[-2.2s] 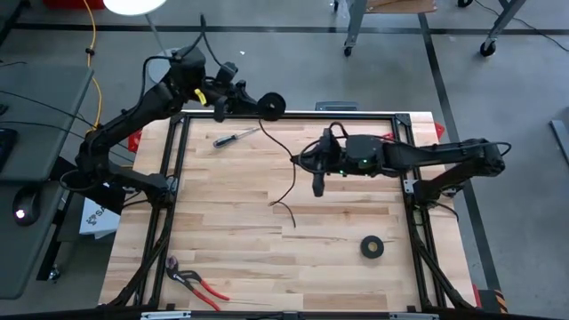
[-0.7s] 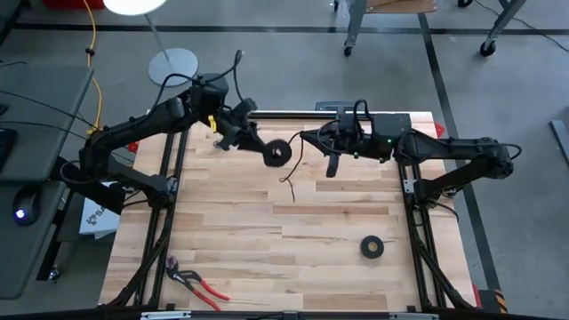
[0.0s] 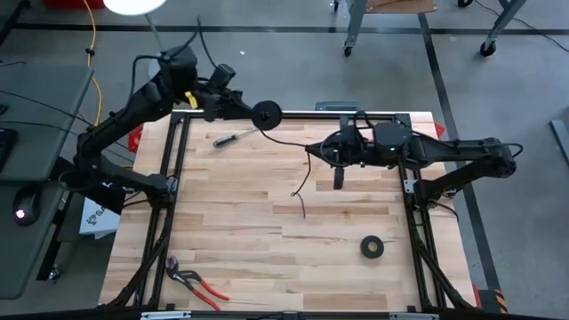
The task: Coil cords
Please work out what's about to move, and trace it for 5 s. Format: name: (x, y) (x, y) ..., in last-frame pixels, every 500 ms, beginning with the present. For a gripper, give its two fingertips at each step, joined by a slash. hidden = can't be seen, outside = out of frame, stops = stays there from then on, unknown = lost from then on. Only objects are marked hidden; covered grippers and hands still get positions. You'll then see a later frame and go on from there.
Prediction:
black spool: (267, 116) (263, 131) (269, 119) (270, 115) (270, 110) (269, 109) (267, 97) (262, 123) (272, 151) (292, 165) (310, 149)
thin black cord: (305, 166) (271, 184) (269, 177) (271, 175) (272, 174) (272, 173) (281, 169) (294, 172) stops
robot's left gripper: (259, 117)/(259, 117) (254, 130)/(254, 130) (260, 121)/(260, 121) (260, 117)/(260, 117) (259, 112)/(259, 112) (259, 112)/(259, 112) (259, 98)/(259, 98) (254, 122)/(254, 122) (256, 151)/(256, 151) (286, 167)/(286, 167) (302, 147)/(302, 147)
robot's right gripper: (305, 148)/(305, 148) (318, 132)/(318, 132) (300, 145)/(300, 143) (272, 148)/(277, 136) (269, 147)/(274, 136) (270, 142)/(274, 134) (277, 157)/(277, 156) (295, 159)/(295, 159) (299, 149)/(299, 149) (298, 144)/(298, 144) (298, 141)/(298, 141)

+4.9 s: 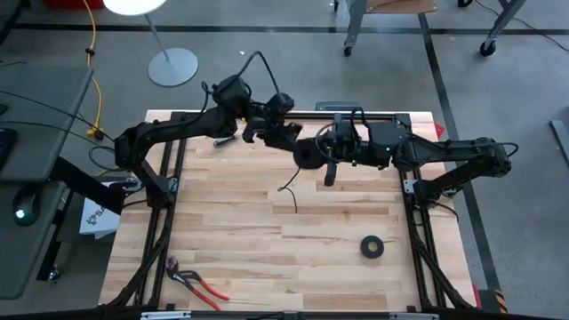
black spool: (309, 154) (313, 131) (306, 111) (302, 108) (302, 110) (301, 106) (296, 97) (285, 85) (274, 108) (279, 153) (295, 177)
thin black cord: (294, 176) (296, 172) (306, 137) (288, 143) (299, 150) (300, 150) (291, 149) (300, 151) (306, 161) (310, 175) (311, 180)
robot's left gripper: (300, 153)/(300, 153) (306, 131)/(306, 131) (297, 112)/(297, 112) (290, 112)/(290, 112) (292, 115)/(292, 115) (292, 112)/(292, 112) (285, 101)/(285, 101) (277, 88)/(277, 88) (265, 109)/(265, 109) (271, 151)/(271, 151) (286, 174)/(286, 174)
robot's right gripper: (298, 143)/(298, 143) (298, 140)/(298, 138) (299, 138)/(303, 131) (292, 135)/(297, 127) (280, 134)/(285, 126) (282, 135)/(285, 130) (282, 136)/(282, 136) (292, 139)/(292, 139) (296, 149)/(296, 149) (298, 151)/(298, 151) (297, 156)/(297, 156)

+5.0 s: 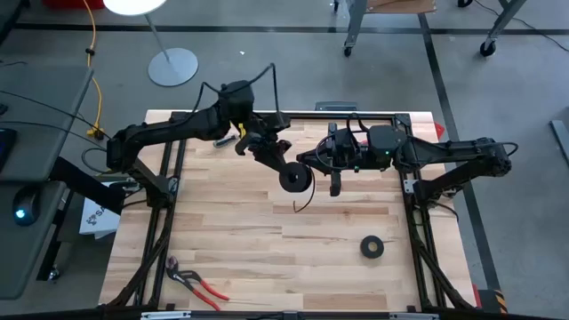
black spool: (295, 177) (304, 151) (307, 129) (303, 113) (300, 101) (301, 95) (301, 92) (298, 84) (284, 90) (274, 137) (288, 129)
thin black cord: (311, 180) (318, 169) (314, 156) (294, 142) (281, 133) (281, 129) (281, 127) (284, 127) (293, 132) (295, 142) (305, 148)
robot's left gripper: (286, 174)/(286, 174) (299, 153)/(299, 153) (296, 129)/(296, 129) (289, 116)/(289, 116) (289, 105)/(289, 105) (290, 101)/(290, 101) (290, 99)/(290, 99) (288, 86)/(288, 86) (276, 92)/(276, 92) (266, 135)/(266, 135) (284, 169)/(284, 169)
robot's right gripper: (297, 156)/(297, 156) (298, 149)/(298, 148) (295, 144)/(297, 136) (285, 136)/(288, 129) (281, 131)/(284, 123) (278, 131)/(280, 124) (278, 128)/(279, 125) (277, 134)/(277, 134) (292, 144)/(292, 144) (298, 140)/(298, 140) (297, 144)/(297, 144)

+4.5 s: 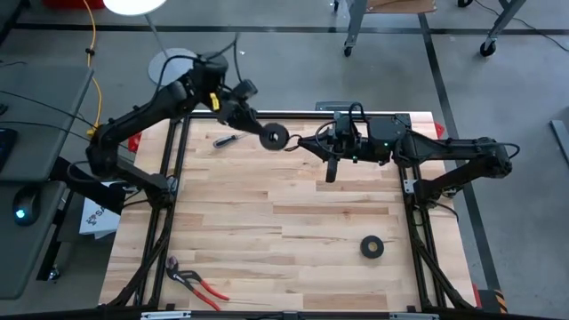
black spool: (274, 137) (288, 129) (302, 121) (306, 109) (298, 99) (297, 102) (297, 105) (298, 97) (297, 84) (292, 81) (288, 77)
thin black cord: (295, 142) (305, 148) (314, 153) (309, 144) (293, 108) (297, 85) (299, 86) (297, 100) (290, 109) (280, 87) (271, 65)
robot's left gripper: (266, 135)/(266, 135) (284, 169)/(284, 169) (305, 141)/(305, 141) (295, 111)/(295, 111) (288, 107)/(288, 107) (287, 109)/(287, 109) (287, 113)/(287, 113) (288, 110)/(288, 110) (287, 81)/(287, 81) (296, 73)/(296, 73) (281, 82)/(281, 82)
robot's right gripper: (298, 140)/(298, 140) (297, 144)/(297, 144) (299, 139)/(299, 138) (291, 139)/(293, 130) (290, 129)/(294, 120) (295, 116)/(300, 108) (298, 101)/(303, 94) (299, 101)/(299, 100) (297, 119)/(297, 119) (301, 141)/(301, 141) (315, 148)/(315, 148)

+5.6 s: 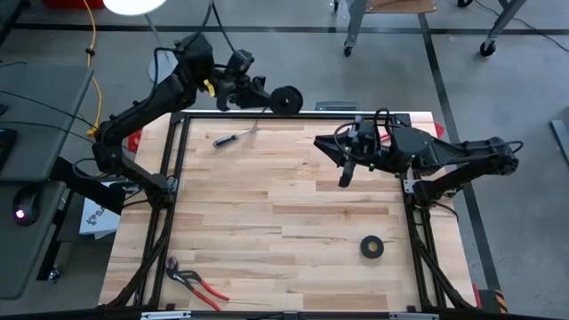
black spool: (286, 101) (287, 98) (288, 95) (286, 91) (283, 87) (282, 86) (282, 85) (284, 83) (285, 82) (286, 82) (284, 76)
thin black cord: (261, 115) (297, 110) (279, 127) (274, 124) (275, 127) (271, 132) (274, 128) stops
robot's left gripper: (276, 104)/(276, 104) (278, 103)/(278, 103) (278, 101)/(278, 101) (278, 96)/(278, 96) (271, 92)/(271, 92) (272, 93)/(272, 93) (272, 92)/(272, 92) (273, 89)/(273, 89) (274, 87)/(274, 87) (277, 89)/(277, 89) (274, 83)/(274, 83)
robot's right gripper: (315, 141)/(316, 138) (297, 140)/(303, 130) (290, 133)/(296, 122) (281, 130)/(284, 120) (273, 130)/(275, 124) (273, 138)/(274, 128) (272, 134)/(273, 128) (272, 134)/(273, 131) (272, 136)/(272, 133) (272, 136)/(272, 133) (271, 143)/(271, 143)

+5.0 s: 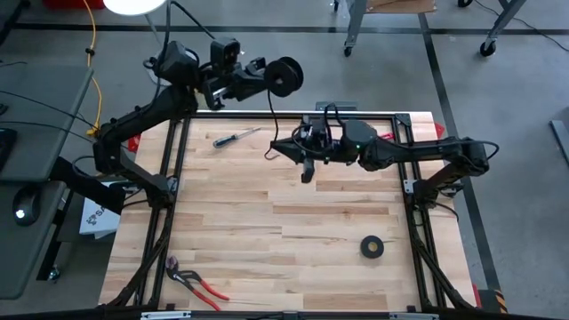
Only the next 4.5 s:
black spool: (284, 76) (261, 77) (256, 94) (254, 125) (268, 161) (294, 180) (308, 172) (309, 155) (306, 137) (306, 130)
thin black cord: (274, 127) (277, 132) (282, 142) (288, 153) (296, 157) (303, 160) (308, 156) (305, 167) (299, 183) (291, 153)
robot's left gripper: (274, 83)/(274, 83) (253, 81)/(253, 81) (248, 91)/(248, 91) (242, 126)/(242, 126) (261, 162)/(261, 162) (284, 179)/(284, 179) (299, 174)/(299, 174) (301, 160)/(301, 160) (295, 141)/(295, 141) (295, 131)/(295, 131)
robot's right gripper: (271, 143)/(271, 143) (283, 157)/(283, 157) (292, 170)/(292, 170) (305, 169)/(305, 169) (305, 160)/(305, 160) (304, 148)/(304, 148) (305, 144)/(305, 144) (303, 142)/(303, 142) (302, 154)/(301, 144) (282, 162)/(282, 151)

